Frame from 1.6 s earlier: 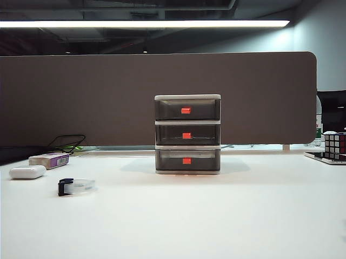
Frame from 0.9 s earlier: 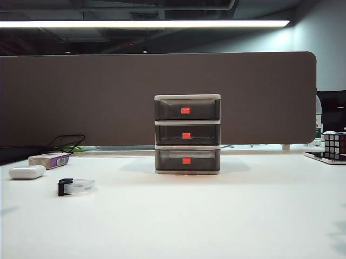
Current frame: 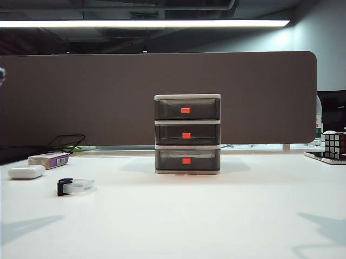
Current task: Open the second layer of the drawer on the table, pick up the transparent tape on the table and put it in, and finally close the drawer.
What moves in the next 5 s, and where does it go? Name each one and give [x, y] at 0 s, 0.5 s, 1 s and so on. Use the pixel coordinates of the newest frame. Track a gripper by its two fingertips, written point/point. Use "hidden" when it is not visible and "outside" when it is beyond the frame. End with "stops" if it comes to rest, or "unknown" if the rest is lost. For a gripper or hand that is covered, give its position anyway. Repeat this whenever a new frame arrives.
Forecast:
robot's left gripper: outside/[2, 79] [30, 91]/[34, 87] [85, 103]/[94, 98] [145, 78]/[152, 73] [166, 124]/[184, 122] [176, 141]/[195, 140] [176, 140]/[200, 138] [177, 131]/[201, 129] [177, 137]/[200, 136] [174, 133]/[196, 132] [176, 134]/[192, 133]
robot's right gripper: outside outside outside [329, 47]/[329, 47] [262, 51]/[262, 51] [251, 71]/[251, 71] [248, 71]/[248, 71] [245, 86]/[245, 86] [244, 82]/[244, 82] [243, 88]/[243, 88] [243, 88]/[243, 88]

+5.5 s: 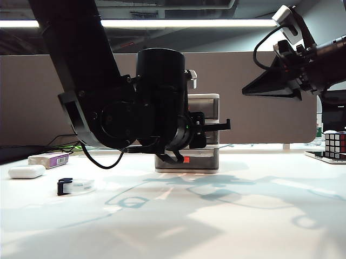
second translucent drawer with red handle: [187, 135] [187, 135] [189, 134] [189, 134] [189, 134] [189, 134] [191, 134] [195, 135] stops
robot's left gripper: [180, 134]/[192, 133] [183, 135]/[193, 134] [186, 135]/[188, 135] [186, 137]/[187, 137] [186, 138]/[187, 137] [186, 138]/[188, 138] [193, 141]/[195, 141] [191, 164]/[193, 164] [186, 159]/[188, 159] [124, 136]/[126, 136] [75, 137]/[108, 143]
robot's right gripper: [243, 88]/[243, 88] [243, 87]/[243, 87] [237, 87]/[237, 87] [214, 90]/[214, 90] [203, 102]/[203, 102] [201, 104]/[201, 104] [203, 105]/[203, 105] [205, 105]/[205, 105] [205, 105]/[205, 105] [205, 110]/[205, 110] [205, 120]/[205, 120]

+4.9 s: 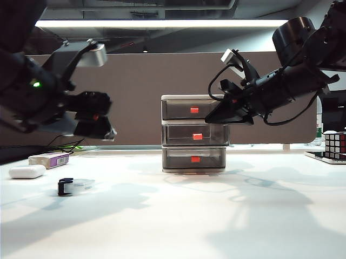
transparent tape with black cutter: [76, 187] [76, 187] [76, 187] [76, 187] [76, 187] [76, 187] [78, 188] [80, 189] [105, 139] [147, 96] [180, 99]
robot's left gripper: [80, 134]/[112, 139] [79, 123]/[110, 137] [84, 117]/[110, 131] [64, 163]/[84, 178] [68, 180]/[85, 198] [80, 182]/[98, 200] [72, 191]/[95, 203] [75, 195]/[86, 201] [83, 167]/[94, 170] [157, 76]/[169, 75] [188, 99]/[201, 99]
robot's right gripper: [206, 118]/[206, 118] [204, 127]/[204, 127] [198, 53]/[198, 53] [191, 34]/[191, 34] [191, 34]/[191, 34] [191, 36]/[191, 36] [191, 34]/[191, 34] [192, 28]/[192, 28] [193, 30]/[193, 30] stops

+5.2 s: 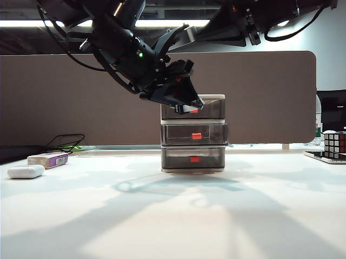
transparent tape with black cutter: [187, 108] [179, 112] [176, 117] [176, 119] [178, 117] [178, 117] [179, 119] [179, 125] [179, 130] [182, 131] [186, 131]
robot's left gripper: [186, 106]/[199, 106] [175, 112]/[190, 113] [173, 115]/[188, 116] [171, 118]/[189, 119] [172, 117]/[195, 116] [173, 117]/[195, 116] [173, 119]/[200, 115] [171, 122]/[199, 117] [175, 113]/[203, 107] [167, 123]/[195, 119] [195, 111]/[219, 102]

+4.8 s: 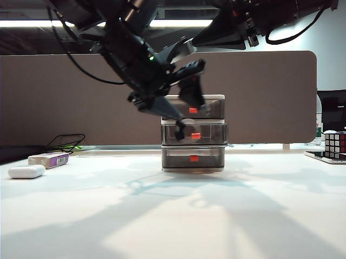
transparent tape with black cutter: [188, 131] [183, 132] [182, 133] [182, 133] [182, 133] [182, 133] [179, 134] stops
robot's left gripper: [182, 119]/[207, 113] [170, 98]/[195, 91] [133, 89]/[158, 90] [135, 89]/[160, 89] [144, 105]/[168, 103] [150, 108]/[174, 106] [157, 109]/[181, 106] [160, 107]/[183, 103] [150, 113]/[175, 110] [138, 111]/[162, 109] [135, 115]/[158, 114]
robot's right gripper: [193, 38]/[193, 38] [193, 39]/[193, 39] [201, 61]/[201, 61] [199, 105]/[199, 105] [194, 99]/[194, 99] [196, 112]/[196, 112] [194, 121]/[194, 121] [191, 110]/[191, 110] [190, 87]/[190, 87] [172, 91]/[172, 91] [169, 111]/[169, 111]

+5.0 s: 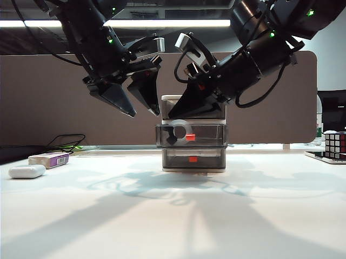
transparent tape with black cutter: [178, 133] [178, 133] [178, 135] [180, 139] [180, 139] [181, 139] stops
robot's left gripper: [135, 115]/[158, 114] [134, 116]/[157, 115] [134, 116]/[157, 116] [139, 121]/[161, 117] [167, 114]/[180, 108] [175, 145]/[189, 141] [177, 136]/[189, 136] [173, 140]/[185, 141] [121, 73]/[131, 74] [45, 44]/[47, 44] [37, 74]/[38, 74]
robot's right gripper: [169, 112]/[169, 112] [170, 114]/[170, 114] [176, 119]/[176, 119] [169, 104]/[169, 104] [177, 87]/[177, 87] [185, 92]/[185, 92] [189, 93]/[189, 93] [186, 93]/[186, 93] [226, 42]/[226, 42] [283, 28]/[283, 28] [338, 58]/[338, 58]

